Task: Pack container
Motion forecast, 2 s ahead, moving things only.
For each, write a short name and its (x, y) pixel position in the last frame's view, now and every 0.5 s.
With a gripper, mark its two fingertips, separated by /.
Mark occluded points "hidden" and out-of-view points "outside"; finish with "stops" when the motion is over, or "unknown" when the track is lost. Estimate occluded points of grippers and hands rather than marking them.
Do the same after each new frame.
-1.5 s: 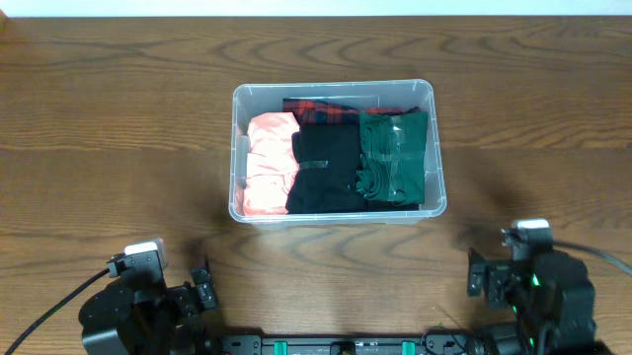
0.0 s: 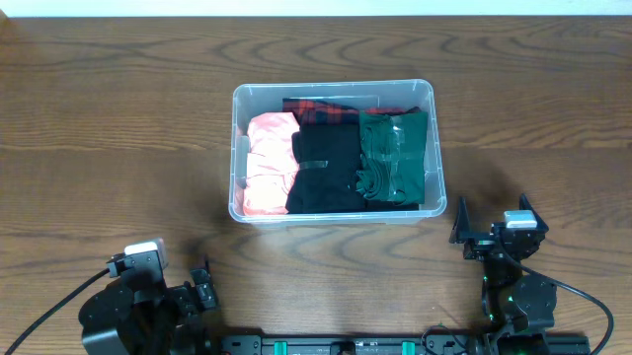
left gripper: (141, 268)/(205, 258) (143, 262)/(207, 253) (157, 226)/(220, 226) (175, 199)/(231, 202) (178, 196)/(233, 199)

